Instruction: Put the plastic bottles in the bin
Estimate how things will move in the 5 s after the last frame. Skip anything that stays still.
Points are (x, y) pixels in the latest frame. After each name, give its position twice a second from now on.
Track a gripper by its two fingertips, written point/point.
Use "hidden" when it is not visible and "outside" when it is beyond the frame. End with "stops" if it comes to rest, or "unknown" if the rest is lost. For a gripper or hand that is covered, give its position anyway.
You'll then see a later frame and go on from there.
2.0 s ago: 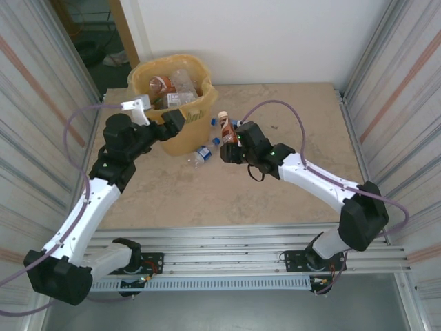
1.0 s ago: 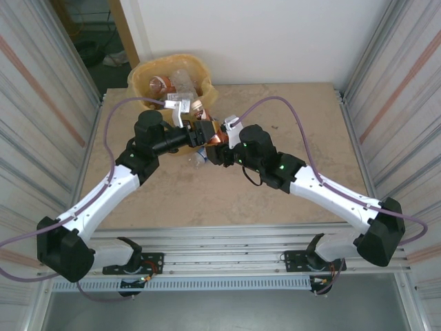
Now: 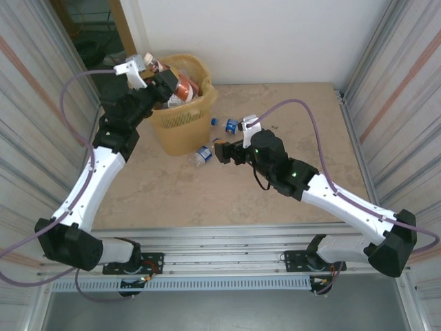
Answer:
red-brown labelled bottle: (173, 79) (171, 83) (168, 90) (158, 98) (156, 102) stops
clear water bottle with blue cap: (203, 154) (203, 154) (203, 154) (203, 154) (203, 154) (203, 154) (203, 154) (203, 153) (206, 153) (209, 153) (218, 151)
robot's left gripper: (167, 73)/(175, 71) (160, 74)/(169, 70) (157, 82)/(171, 75) (140, 84)/(158, 78) (135, 85)/(155, 80) (123, 110)/(149, 104) (113, 134)/(139, 124) (113, 137)/(138, 126) (114, 138)/(139, 128) (115, 138)/(139, 128) (125, 135)/(149, 126)
robot's right gripper: (219, 141)/(245, 132) (221, 142)/(247, 134) (220, 143)/(246, 136) (217, 146)/(242, 138) (220, 141)/(246, 137) (212, 151)/(236, 154) (198, 152)/(220, 157) (193, 153)/(215, 158) (198, 154)/(216, 158) (203, 156)/(215, 159) (212, 155)/(225, 157)

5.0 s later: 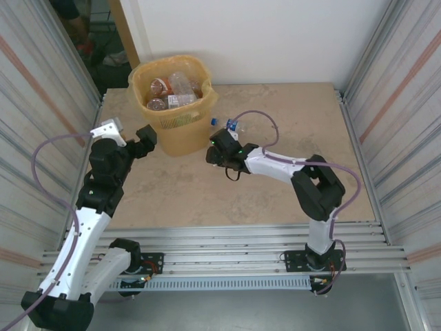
clear water bottle with blue cap: (218, 151) (220, 136) (219, 128) (211, 121) (198, 102) (184, 86) (164, 79) (167, 88) (169, 92) stops
robot's left gripper: (125, 135)/(148, 126) (160, 123)/(180, 120) (203, 123)/(220, 127) (212, 124)/(224, 126) (211, 120)/(219, 121) (171, 79)/(180, 77) (154, 77)/(164, 72) (158, 86)/(168, 82) (153, 85)/(170, 82) (150, 71)/(162, 71) (154, 74)/(163, 74)
robot's right gripper: (212, 155)/(225, 157) (217, 144)/(231, 143) (212, 142)/(226, 136) (208, 143)/(222, 136) (205, 143)/(227, 131) (224, 136)/(250, 127) (226, 140)/(252, 131) (226, 141)/(252, 133) (226, 140)/(251, 133) (227, 140)/(253, 134) (239, 125)/(263, 126)

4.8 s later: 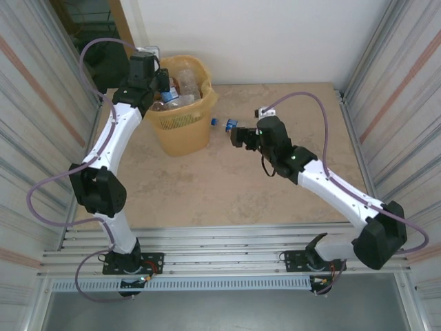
clear Pepsi bottle with blue label: (229, 126) (229, 126) (229, 127) (229, 127) (229, 127) (229, 127) (231, 132) (240, 135) (247, 132) (254, 126) (257, 122)
robot's left gripper: (154, 74)/(163, 74) (154, 81)/(165, 81) (152, 82)/(165, 82) (144, 85)/(165, 85) (137, 99)/(163, 96) (131, 115)/(156, 110) (128, 126)/(152, 118) (126, 128)/(149, 119) (132, 131)/(153, 122) (141, 130)/(161, 122) (163, 130)/(182, 125)
robot's right gripper: (237, 129)/(262, 129) (234, 121)/(256, 119) (232, 118)/(252, 116) (227, 116)/(244, 114) (225, 126)/(242, 123) (224, 132)/(239, 128) (228, 137)/(239, 133) (237, 145)/(249, 142) (245, 136)/(259, 135) (254, 132)/(268, 130) (252, 133)/(266, 130)

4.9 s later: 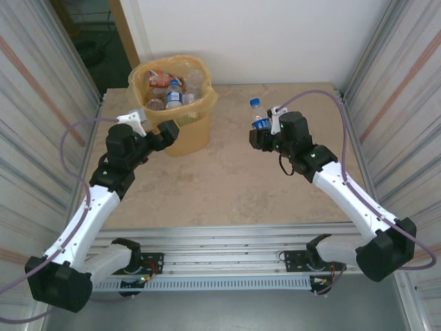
clear Pepsi bottle with blue label: (260, 122) (247, 123) (235, 124) (226, 123) (194, 82) (177, 72) (175, 77) (180, 86) (182, 86) (182, 87) (179, 89)
robot's left gripper: (156, 130)/(175, 123) (196, 128)/(214, 126) (226, 122)/(238, 123) (230, 119)/(236, 119) (188, 65)/(197, 66) (167, 63)/(176, 60) (171, 67)/(179, 63) (165, 72)/(178, 65) (158, 69)/(176, 67) (166, 73)/(190, 79) (161, 77)/(182, 84)
robot's right gripper: (253, 132)/(268, 130) (241, 135)/(255, 131) (226, 140)/(239, 132) (219, 141)/(237, 130) (227, 134)/(251, 125) (231, 137)/(256, 129) (229, 138)/(254, 130) (228, 139)/(252, 131) (224, 142)/(247, 134) stops

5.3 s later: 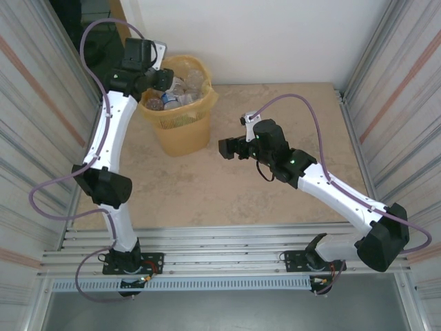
clear Pepsi bottle with blue label: (170, 83) (168, 83) (165, 84) (160, 84) stops
robot's left gripper: (151, 72)/(167, 76) (161, 66)/(174, 69) (155, 55)/(177, 59) (115, 74)/(148, 77) (109, 150)/(138, 146) (116, 162)/(143, 158) (124, 160)/(149, 160) (132, 157)/(156, 160) (138, 159)/(161, 162) (139, 151)/(161, 155) (139, 152)/(161, 155)
robot's right gripper: (222, 141)/(246, 134) (222, 140)/(246, 133) (228, 139)/(252, 133) (256, 138)/(283, 134) (296, 151)/(324, 157) (303, 168)/(330, 174) (308, 163)/(334, 171) (304, 159)/(329, 166) (307, 157)/(331, 164) (301, 157)/(324, 161) (297, 152)/(319, 155)

